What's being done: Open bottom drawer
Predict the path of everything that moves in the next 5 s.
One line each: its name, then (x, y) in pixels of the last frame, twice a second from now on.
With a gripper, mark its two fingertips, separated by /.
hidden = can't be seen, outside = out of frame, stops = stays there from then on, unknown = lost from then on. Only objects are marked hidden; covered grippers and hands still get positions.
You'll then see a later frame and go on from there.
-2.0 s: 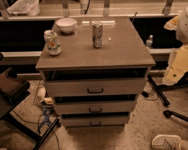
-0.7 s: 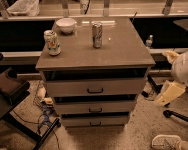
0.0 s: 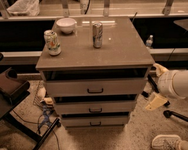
robot gripper with yellow fingers: (154, 64)/(146, 109) (150, 76)/(143, 119) (145, 84)/(138, 125) (139, 90)/(133, 129) (133, 97)/(128, 133) (128, 104)/(124, 138) (127, 107)/(123, 140) (125, 111)/(122, 141) (123, 113)/(120, 140) (120, 114)/(117, 141) (118, 115)/(116, 142)

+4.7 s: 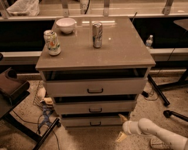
gray bottom drawer with black handle: (95, 120) (95, 120) (95, 120) (95, 120) (95, 120) (95, 120) (95, 121) (95, 123) (95, 124) stops
robot gripper with yellow fingers: (119, 115)/(116, 142) (118, 115)/(115, 142) (115, 114)/(113, 140) (114, 113)/(111, 137) (112, 114)/(110, 132) (111, 115)/(110, 126) (109, 118)/(109, 125) (109, 121)/(109, 126) (110, 123)/(110, 128) (111, 124)/(111, 129) (112, 125)/(112, 129)

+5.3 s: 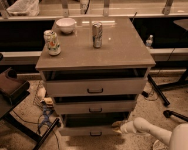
gray bottom drawer with black handle: (95, 125) (95, 125) (95, 125) (95, 125) (95, 125) (95, 125) (95, 126) (95, 127) (95, 128) (95, 128) (96, 129)
robot gripper with yellow fingers: (112, 125)/(112, 129) (112, 125)/(112, 129) (113, 122)/(113, 133) (115, 117)/(113, 139) (116, 118)/(113, 140) (116, 122)/(114, 138) (117, 125)/(116, 134) (117, 127)/(116, 135) (117, 128)/(116, 136) (117, 131)/(117, 138) (118, 133)/(118, 139)

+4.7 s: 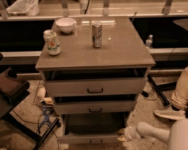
robot gripper with yellow fingers: (117, 132)/(117, 138) (118, 134)/(118, 139) (119, 140)/(119, 144) (120, 144)/(120, 147) (120, 140)/(120, 143) (120, 135)/(120, 138) (116, 130)/(117, 133) (113, 126)/(114, 129) (112, 123)/(112, 126) (112, 126)/(112, 128) (114, 129)/(115, 132)

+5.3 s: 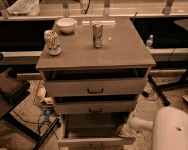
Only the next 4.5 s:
gray bottom drawer with black handle: (96, 130) (96, 132) (96, 136) (96, 136) (96, 136) (96, 139) stops
robot gripper with yellow fingers: (117, 132)/(118, 135) (119, 136)/(119, 139) (119, 140)/(120, 144) (117, 140)/(118, 144) (113, 142)/(114, 145) (114, 146)/(115, 149) (114, 146)/(115, 149) (114, 146)/(115, 149) (113, 141)/(116, 149) (112, 135)/(117, 149)

